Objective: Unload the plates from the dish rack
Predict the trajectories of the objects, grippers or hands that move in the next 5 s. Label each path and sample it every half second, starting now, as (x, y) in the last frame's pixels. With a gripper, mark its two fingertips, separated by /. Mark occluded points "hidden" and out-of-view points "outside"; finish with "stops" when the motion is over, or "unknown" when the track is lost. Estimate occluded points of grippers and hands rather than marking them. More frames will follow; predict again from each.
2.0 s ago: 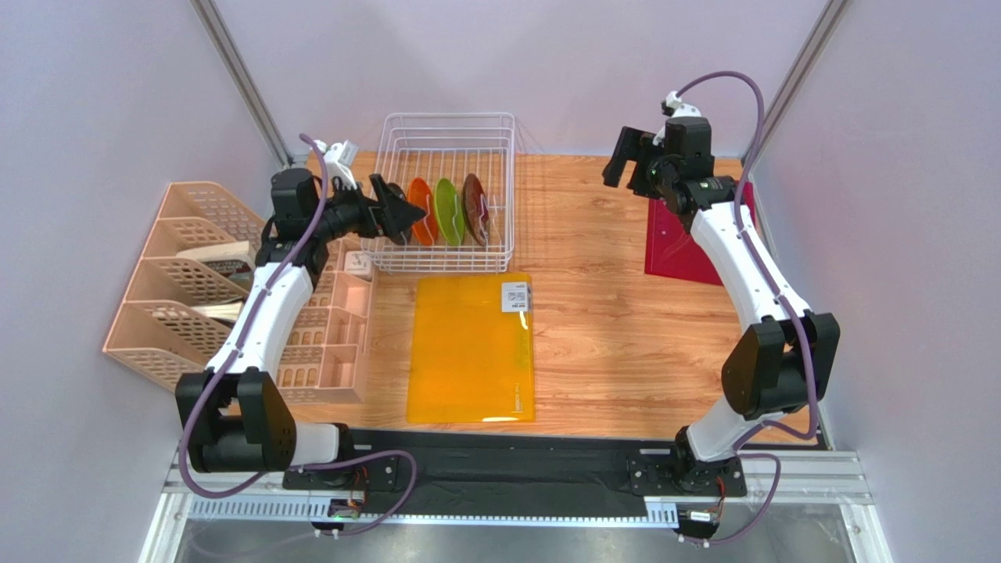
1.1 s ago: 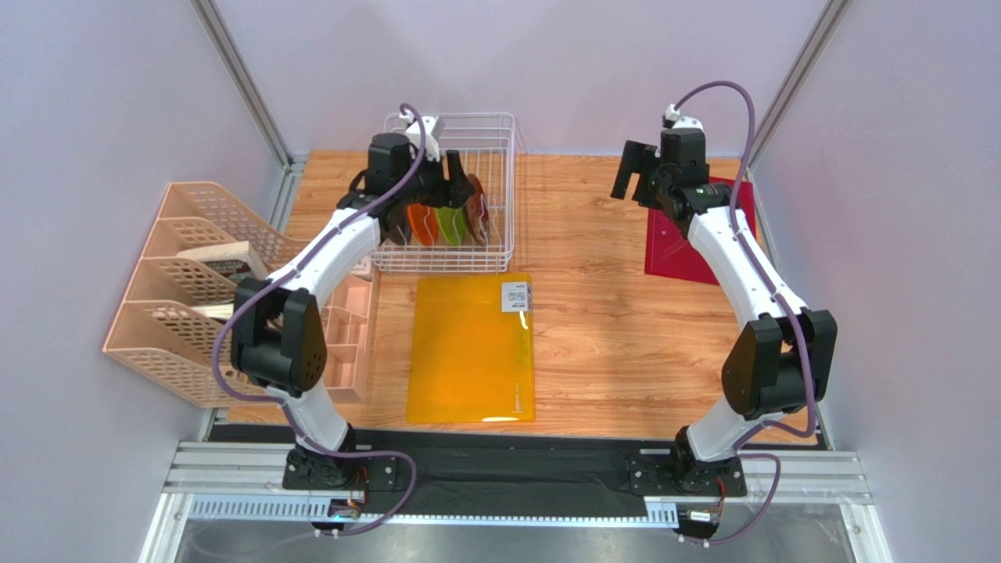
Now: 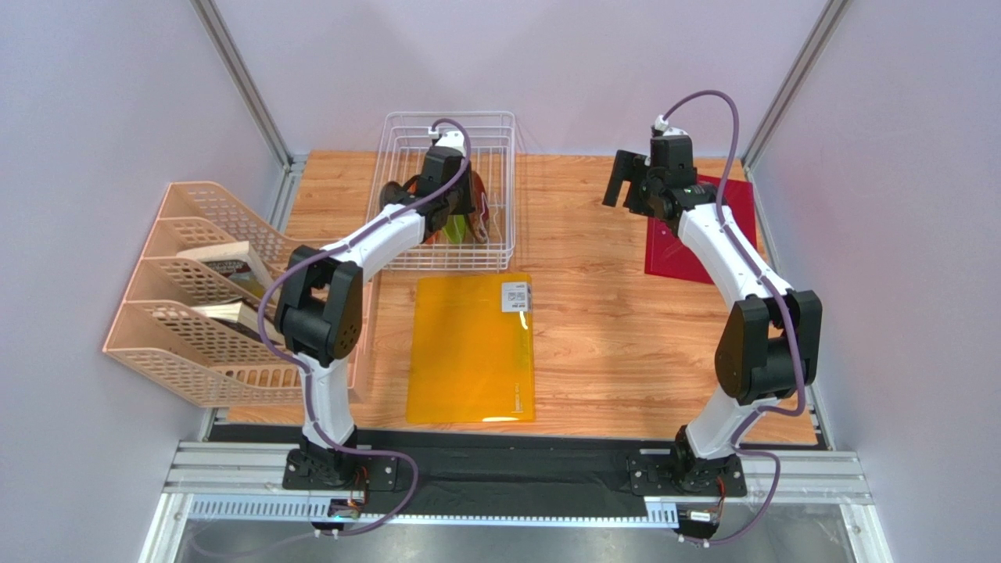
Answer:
dark red floral plate: (475, 210) (475, 210) (475, 210) (475, 210) hidden (497, 205) (541, 226) (551, 230) (575, 221) (593, 202) (591, 206)
robot's left gripper: (462, 198)/(471, 197) (462, 208)/(470, 208) (465, 207)/(470, 207) (464, 204)/(469, 204) (438, 171)/(443, 171) (498, 215)/(503, 215) (544, 226)/(547, 225) (545, 231)/(547, 229) (532, 235)/(556, 234) (449, 186)/(493, 193) (430, 194)/(475, 201)
robot's right gripper: (608, 197)/(649, 206) (607, 201)/(647, 211) (606, 204)/(646, 213) (604, 211)/(644, 221) (600, 213)/(639, 222) (570, 222)/(598, 232) (566, 233)/(589, 242) (565, 230)/(567, 231) (595, 223)/(596, 224) (614, 204)/(614, 204) (611, 209)/(612, 209)

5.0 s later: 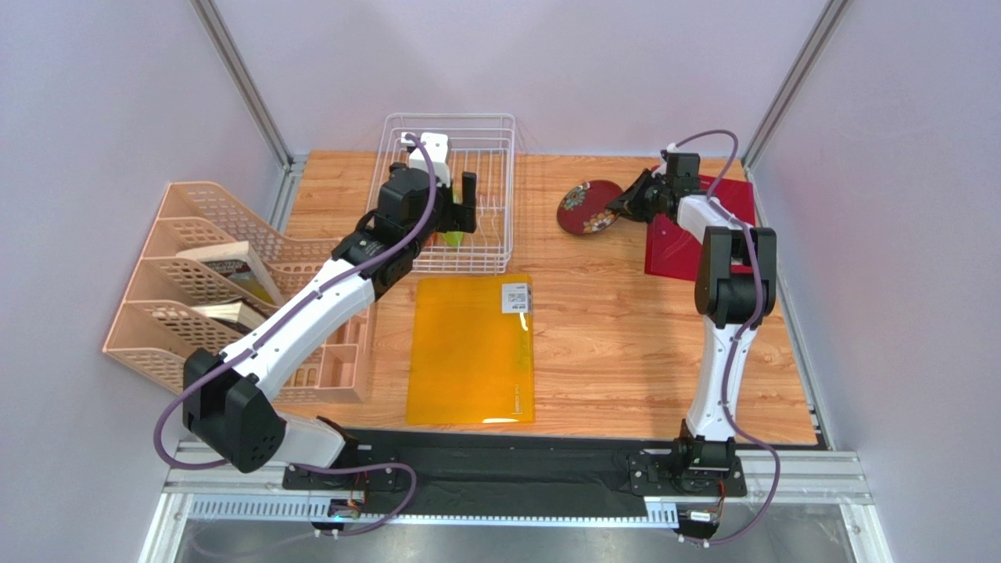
lime green plate: (449, 211) (449, 211) (449, 211) (449, 211) (449, 211) (449, 211) hidden hidden (499, 200) (529, 218) (533, 227)
robot's left gripper: (430, 194)/(475, 201) (429, 196)/(473, 203) (417, 201)/(461, 207) (422, 199)/(461, 204) (428, 201)/(449, 203) (436, 202)/(436, 202) (433, 199)/(433, 199) (426, 184)/(426, 184) (476, 191)/(476, 191) (502, 204)/(502, 204) (507, 211)/(507, 211)
robot's right gripper: (611, 209)/(612, 210) (608, 220)/(616, 228) (607, 230)/(628, 239) (628, 223)/(652, 231) (637, 216)/(662, 225) (637, 220)/(662, 229) (638, 221)/(663, 229) (638, 217)/(663, 226) (578, 195)/(596, 203) (566, 210)/(579, 219) (559, 218)/(572, 226)

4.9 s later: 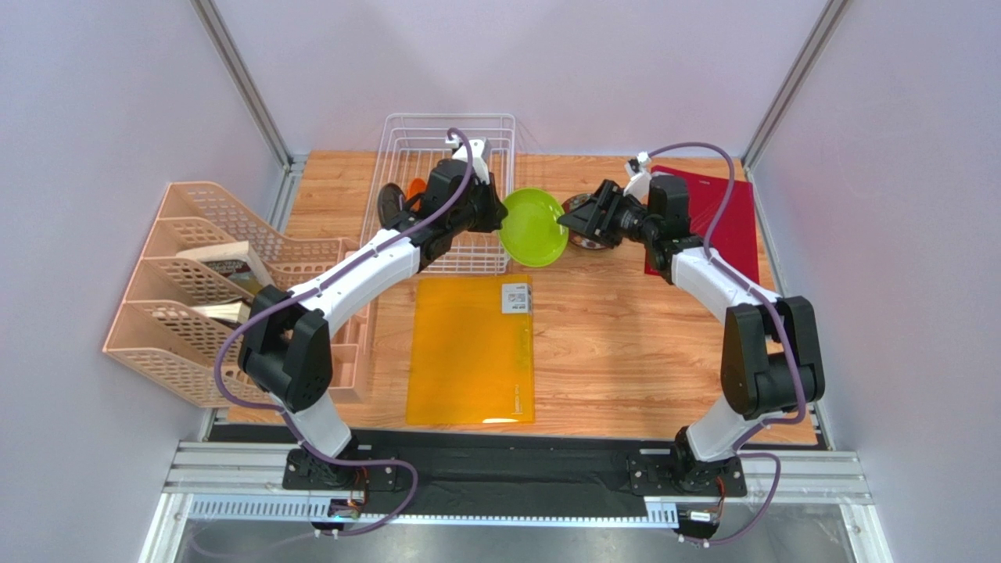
lime green plate: (533, 227) (535, 225) (537, 224) (542, 223) (552, 221) (599, 199) (598, 211) (601, 220) stops
robot's left gripper: (507, 211)/(507, 211) (510, 209)/(510, 209) (510, 208)/(510, 208) (512, 207)/(512, 207) (477, 209)/(517, 212) (444, 201)/(487, 207) (425, 202)/(469, 207) (401, 200)/(445, 201) (389, 207)/(431, 207) (403, 204)/(428, 204) (412, 202)/(414, 202)
robot's right gripper: (560, 219)/(573, 227) (558, 216)/(570, 224) (563, 221)/(577, 229) (548, 229)/(553, 232) (580, 225)/(581, 225) (616, 214)/(616, 215) (612, 217)/(615, 220) (611, 225)/(630, 235) (634, 220)/(658, 229) (635, 226)/(658, 234) (634, 230)/(657, 238)

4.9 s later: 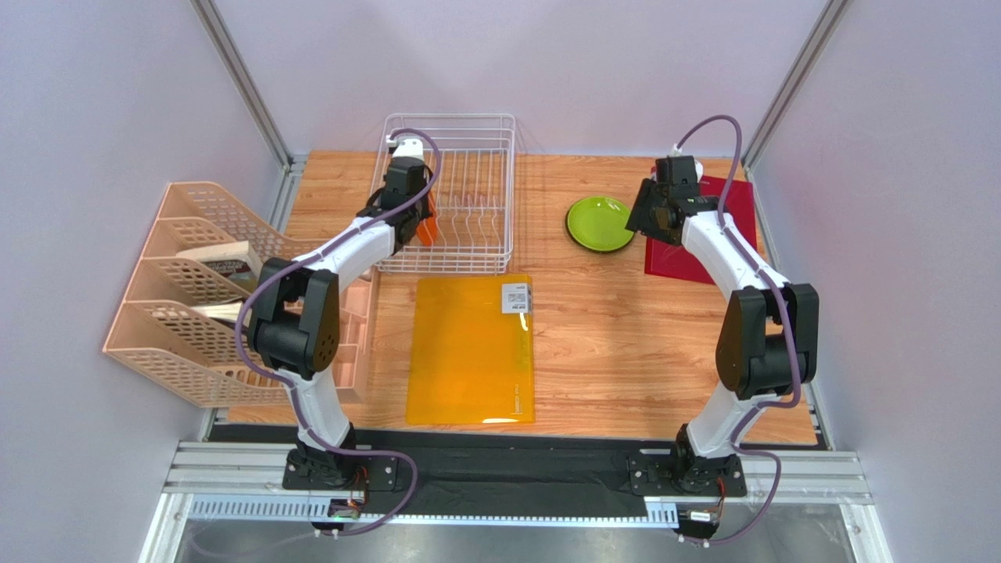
orange plate: (424, 211) (424, 211) hidden (458, 181) (505, 220) (524, 222) (563, 218) (596, 209) (603, 214) stops
robot's left gripper: (410, 201)/(419, 201) (408, 203)/(408, 203) (407, 198)/(407, 198) (413, 178)/(413, 178) (481, 208)/(481, 208) (506, 209)/(506, 209) (483, 219)/(515, 217) (418, 195)/(462, 199) (397, 196)/(442, 201) (380, 194)/(424, 196) (375, 204)/(406, 202)
robot's right gripper: (634, 227)/(657, 235) (632, 232)/(655, 240) (631, 232)/(655, 240) (630, 227)/(654, 235) (570, 208)/(590, 217) (543, 216)/(557, 224) (561, 224)/(562, 224) (625, 208)/(626, 208) (621, 213)/(625, 216) (618, 230)/(639, 239) (632, 212)/(656, 221)

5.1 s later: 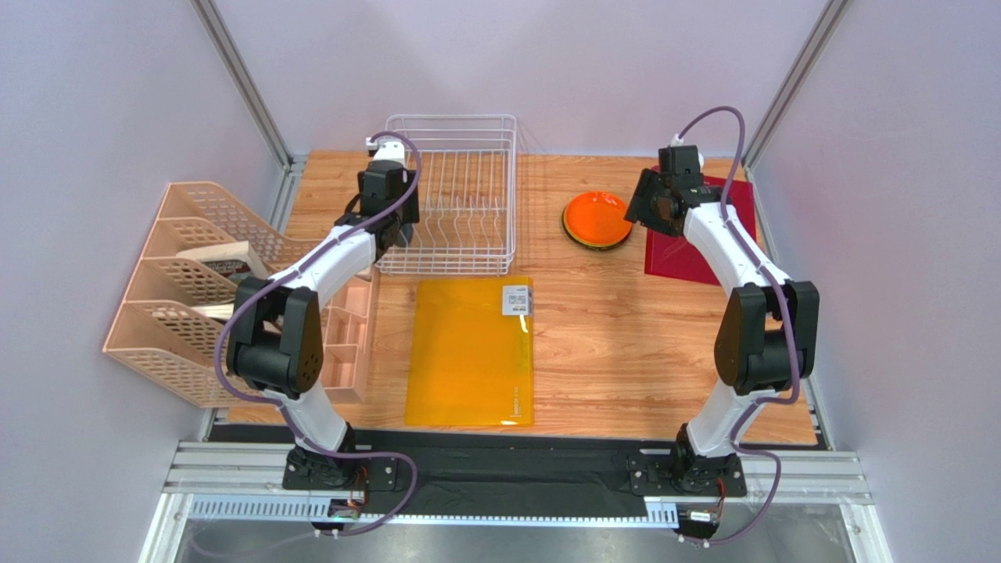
dark blue-grey plate: (394, 214) (394, 214) (394, 214) (394, 214) (394, 214) (390, 207) (423, 187) (495, 201) (524, 210) (548, 212) (616, 199)
robot's left gripper: (379, 205)/(407, 204) (377, 213)/(404, 210) (379, 213)/(393, 212) (385, 213)/(385, 213) (384, 213)/(384, 213) (376, 205)/(376, 205) (391, 182)/(391, 182) (470, 198)/(470, 198) (505, 206)/(505, 206) (503, 213)/(520, 205) (483, 206)/(512, 211)
robot's right gripper: (632, 218)/(655, 227) (628, 230)/(652, 238) (626, 231)/(649, 239) (624, 233)/(647, 241) (624, 234)/(647, 242) (625, 238)/(647, 246) (613, 217)/(638, 226) (564, 206)/(583, 215) (541, 213)/(554, 220) (555, 216)/(556, 216) (634, 208)/(634, 209)

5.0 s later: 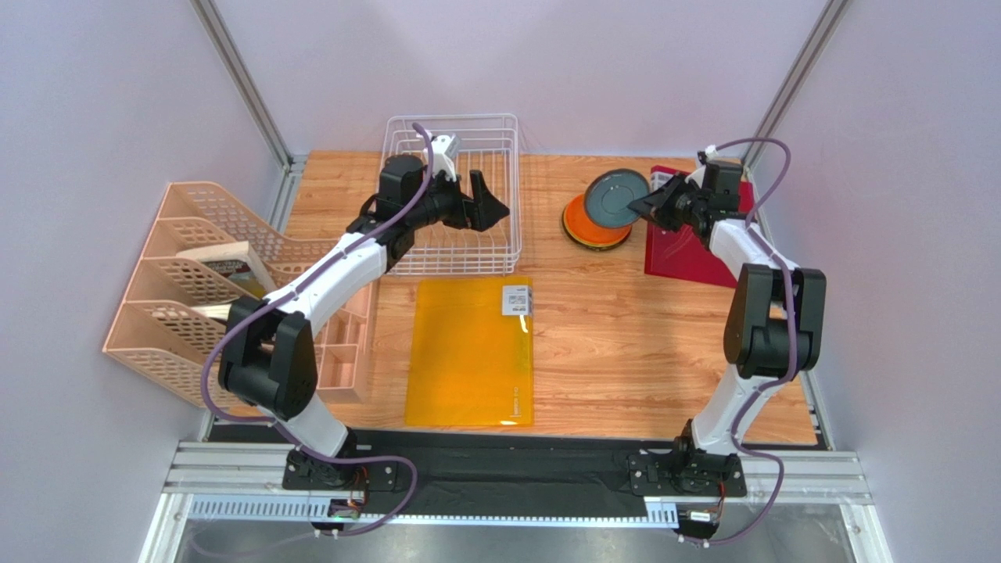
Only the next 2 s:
dark blue-grey plate: (618, 199) (612, 209) (599, 211) (599, 219) (601, 221)
robot's left gripper: (477, 204)/(508, 210) (432, 200)/(472, 211) (420, 204)/(461, 213) stops
robot's right gripper: (633, 208)/(634, 209) (627, 217)/(628, 218) (611, 213)/(617, 217) (610, 222)/(630, 230) (629, 203)/(654, 209)

